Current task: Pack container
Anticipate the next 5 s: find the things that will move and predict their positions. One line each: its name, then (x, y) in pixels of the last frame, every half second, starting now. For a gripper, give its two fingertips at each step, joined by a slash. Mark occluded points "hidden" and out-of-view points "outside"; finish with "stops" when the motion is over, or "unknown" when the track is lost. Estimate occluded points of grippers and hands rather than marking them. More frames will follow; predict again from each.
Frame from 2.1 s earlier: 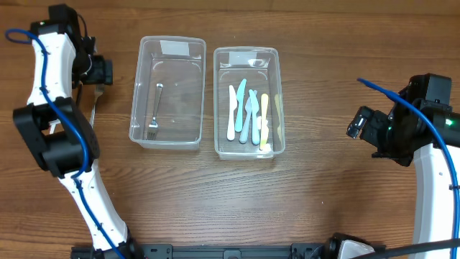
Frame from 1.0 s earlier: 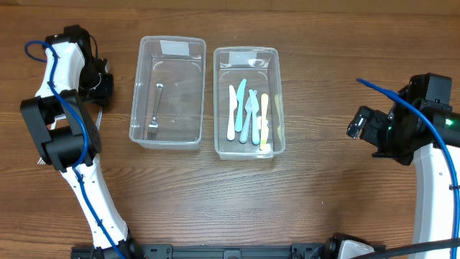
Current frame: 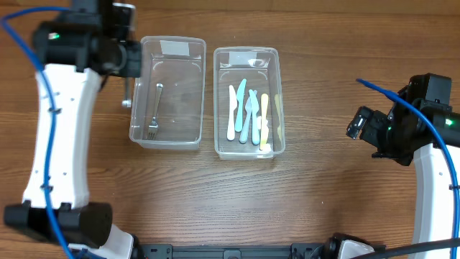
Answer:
silver metal fork: (127, 71) (154, 94) (176, 112) stops
dark-handled metal fork: hidden hidden (75, 113) (75, 113) (76, 113) (80, 113) (84, 114) (86, 112) (133, 88) (173, 92) (183, 108)
robot's left gripper: (127, 63)/(127, 63) (167, 93)/(167, 93) (149, 88)/(172, 92) (24, 99)/(70, 85) (56, 108)/(91, 104) (72, 116)/(103, 112) (83, 118)/(94, 117) (89, 120)/(89, 120) (128, 66)/(128, 67) (173, 103)/(173, 103) (122, 69)/(162, 75)

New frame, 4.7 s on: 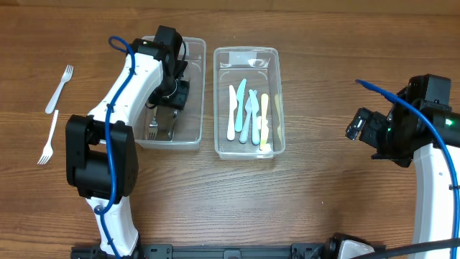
white plastic fork: (49, 138) (49, 138) (49, 138) (49, 138) (50, 137) (51, 137) (65, 125) (109, 87) (149, 107) (162, 114) (162, 114)
robot's left gripper: (166, 104)/(181, 107) (21, 80)/(70, 68) (13, 131)/(49, 114) (37, 146)/(69, 133) (40, 143)/(73, 133) (55, 140)/(60, 138) (62, 139)/(62, 139) (120, 73)/(120, 73) (156, 105)/(162, 106) (73, 25)/(117, 35) (31, 57)/(69, 62)

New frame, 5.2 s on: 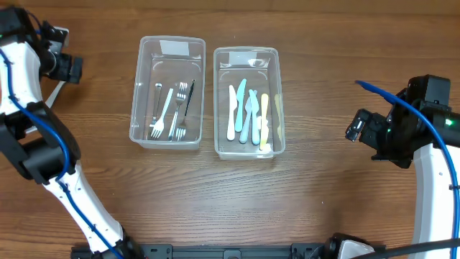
pale blue plastic fork: (58, 89) (58, 89) (67, 94) (69, 98) (75, 103) hidden (178, 114) (180, 119) stops
robot's left gripper: (47, 68)/(81, 74) (60, 81)/(89, 86) (70, 91)/(81, 92) (75, 94)/(78, 94) (80, 100)/(81, 100) (142, 54)/(142, 55) (178, 103)/(179, 103) (151, 72)/(188, 73) (93, 35)/(138, 34) (84, 105)/(134, 104) (88, 161)/(135, 162)
robot's right gripper: (348, 132)/(383, 150) (347, 134)/(383, 151) (348, 134)/(383, 152) (348, 134)/(383, 152) (348, 134)/(383, 152) (349, 130)/(384, 148) (348, 132)/(384, 150) (338, 104)/(374, 117) (329, 69)/(368, 74) (337, 133)/(380, 139) (337, 160)/(378, 168)

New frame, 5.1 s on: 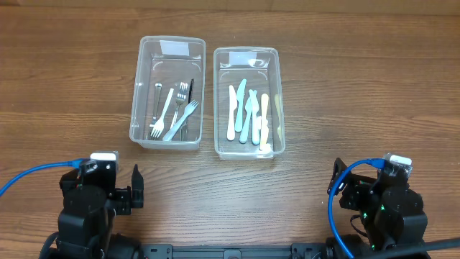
robot's left gripper: (89, 165)/(135, 167) (89, 171)/(135, 173) (89, 171)/(135, 173) (89, 171)/(135, 173) (89, 171)/(135, 173) (92, 169)/(137, 169) (115, 141)/(155, 146) stops
robot's right gripper: (337, 161)/(378, 169) (341, 167)/(382, 174) (328, 136)/(364, 136) (315, 143)/(351, 142) stops

